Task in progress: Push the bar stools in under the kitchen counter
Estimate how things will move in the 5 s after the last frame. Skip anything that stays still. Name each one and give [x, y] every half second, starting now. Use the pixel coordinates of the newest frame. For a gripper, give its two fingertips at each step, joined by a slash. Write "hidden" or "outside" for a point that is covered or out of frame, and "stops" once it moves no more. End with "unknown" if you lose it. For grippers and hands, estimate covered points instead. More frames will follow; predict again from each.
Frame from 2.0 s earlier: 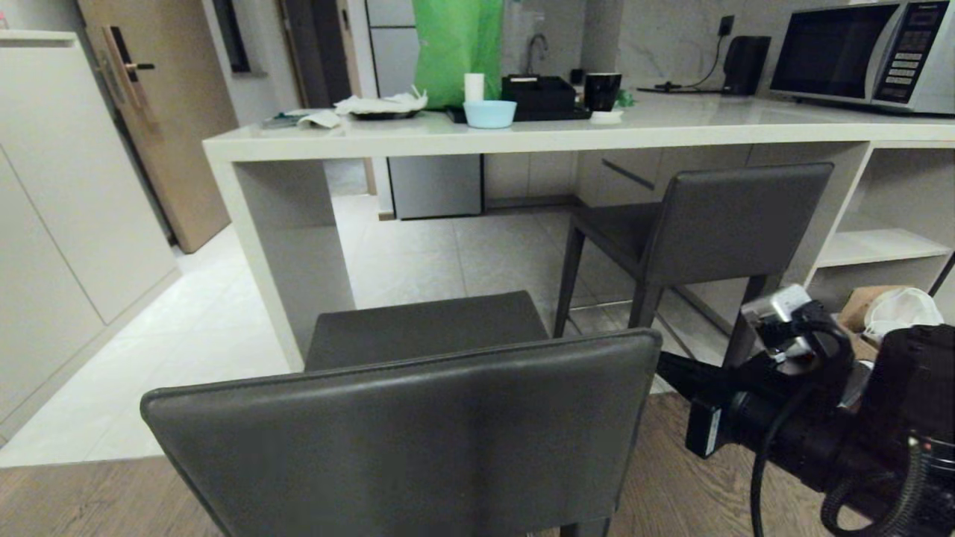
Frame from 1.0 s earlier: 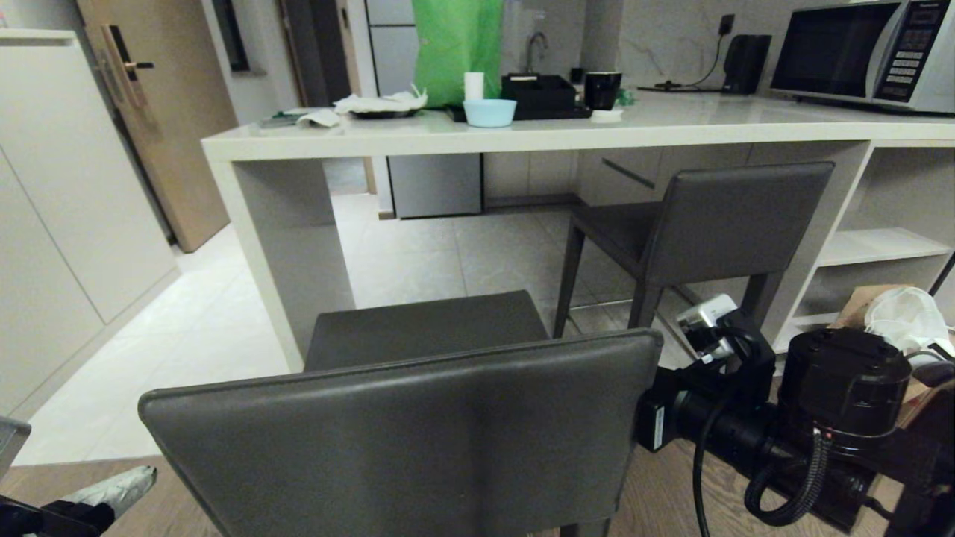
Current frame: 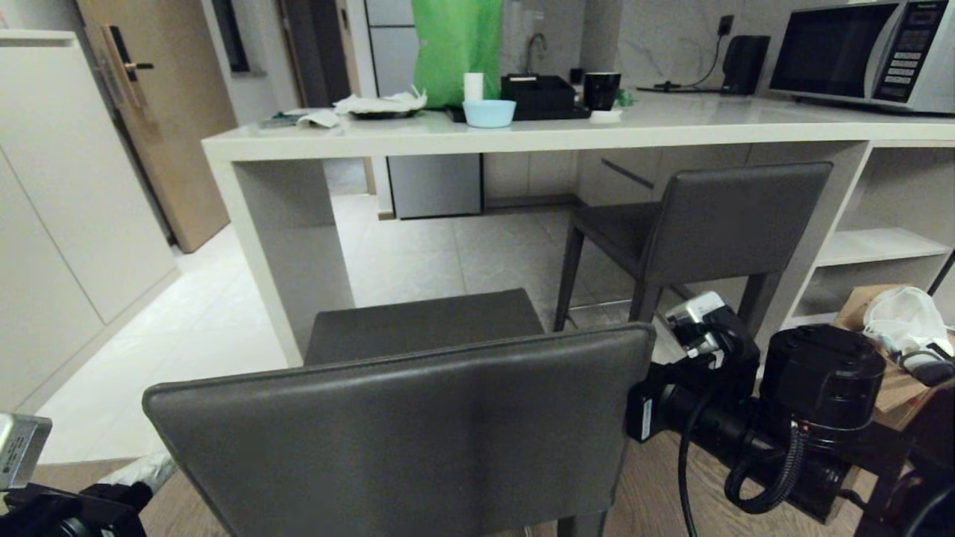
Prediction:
dark gray leather bar stool: [412, 421] [410, 418] [427, 415] [442, 414] [444, 411] [438, 407] [433, 403] [440, 395] [464, 382] [483, 381] [493, 375]
robot's left gripper: [198, 431]/[201, 432] [243, 397]/[246, 397] [286, 383]/[289, 383] [312, 355]/[314, 355] [310, 369]/[313, 369] [311, 371]/[314, 371] [324, 370]/[327, 371] [349, 374]/[352, 374] [379, 372]/[381, 372] [393, 362]/[396, 362] [402, 325]/[404, 326]
robot's right gripper: [607, 340]/[608, 339] [604, 339]/[605, 339] [594, 346]/[595, 346] [594, 352]/[595, 351] [591, 333]/[592, 332] [588, 332]/[589, 332] [570, 299]/[572, 298] [559, 289]/[561, 288] [570, 279]/[571, 278] [587, 285]/[588, 285] [594, 284]/[595, 283]

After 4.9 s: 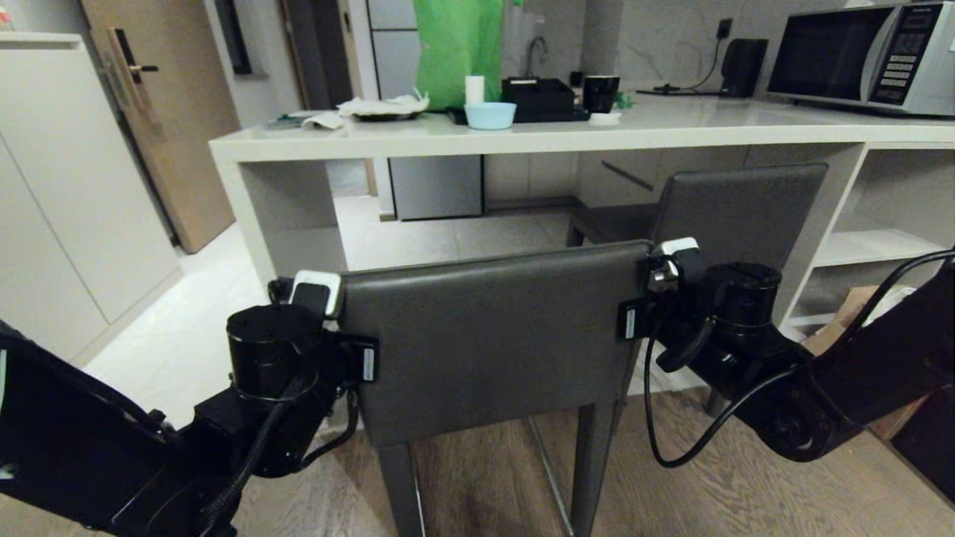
dark gray leather bar stool: [492, 376] [496, 373] [484, 367] [466, 353] [470, 351] [466, 349] [458, 354] [468, 347] stops
robot's left gripper: [400, 328]/[402, 328] [395, 323]/[396, 324] [384, 325]/[386, 326] [361, 329]/[363, 329] [371, 305]/[373, 305] [371, 311]/[373, 311] [367, 326]/[369, 326] [381, 311]/[383, 312] [387, 310]/[388, 310] stops
robot's right gripper: [593, 284]/[594, 284] [595, 282]/[596, 282] [590, 279]/[591, 278] [563, 264]/[565, 263] [565, 273]/[566, 272] [558, 271]/[559, 271] [554, 271]/[555, 271] [562, 283]/[563, 283] [565, 280]/[566, 280] [560, 268]/[561, 268] [565, 263]/[566, 263]

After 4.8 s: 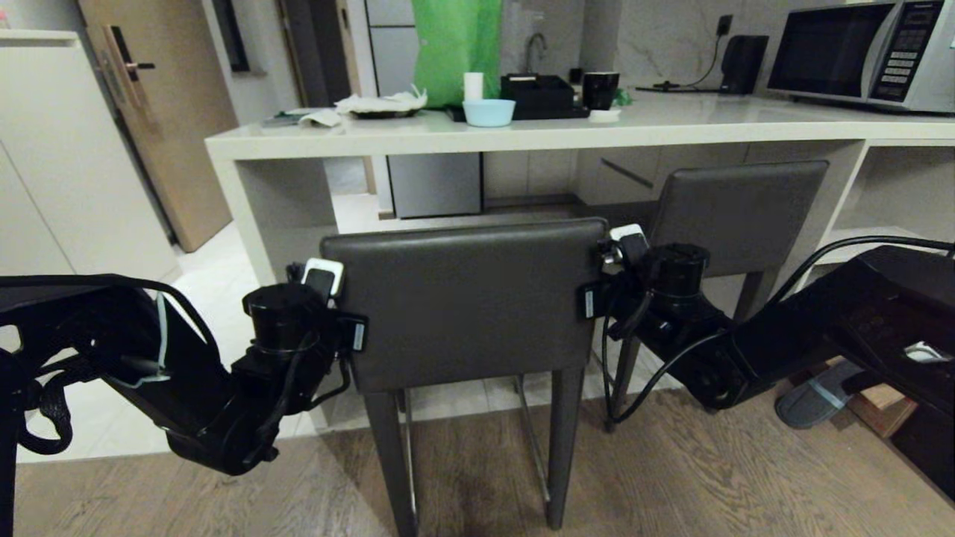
robot's left gripper: [384, 307]/[386, 308] [387, 307]/[388, 308] [386, 307]/[388, 307] [383, 308]/[385, 309] [380, 306]/[382, 307] [357, 315]/[359, 315] [328, 319]/[330, 319] [298, 312]/[300, 312] [266, 299]/[269, 299] [108, 242]/[111, 241] outside
robot's right gripper: [564, 266]/[565, 266] [564, 265]/[565, 264] [567, 266]/[568, 266] [568, 267]/[570, 267] [566, 271]/[567, 271] [563, 281]/[564, 281] [591, 281]/[593, 280] [622, 266]/[623, 266] [683, 250]/[684, 250] outside outside

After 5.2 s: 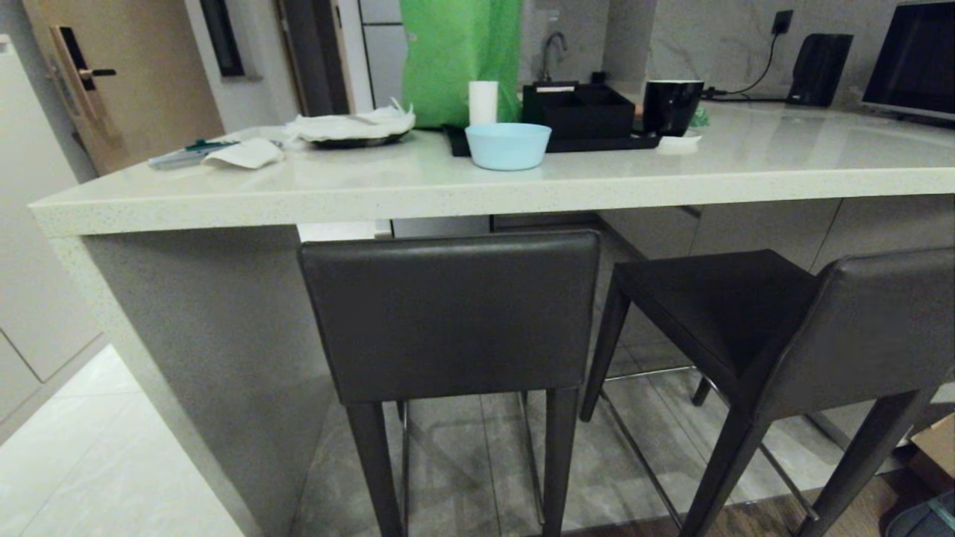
dark gray leather bar stool: [452, 357] [452, 357] [452, 357] [452, 357] [452, 357] [454, 372] [456, 398] [458, 415] [454, 421] [430, 423] [373, 424]

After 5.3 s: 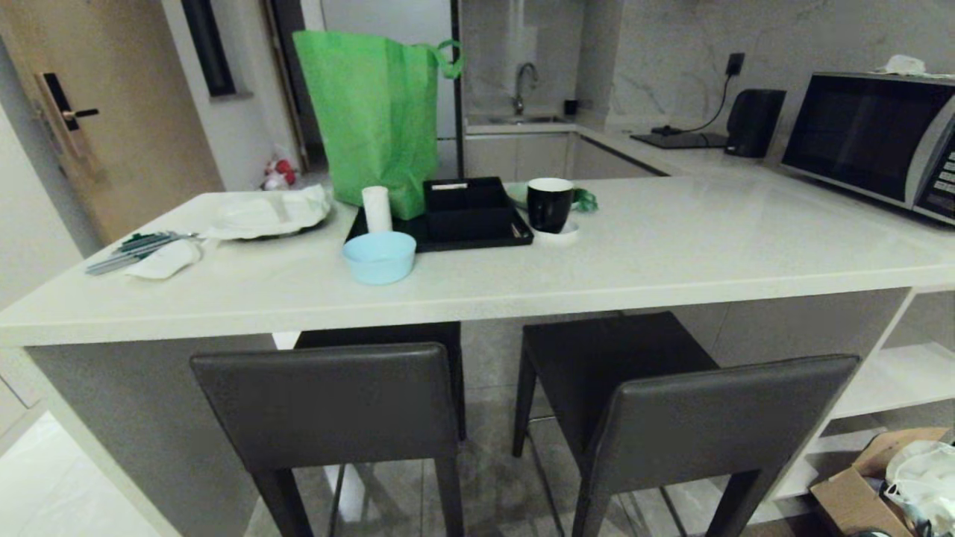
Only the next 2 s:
dark gray leather bar stool: [337, 425] [300, 425] stops

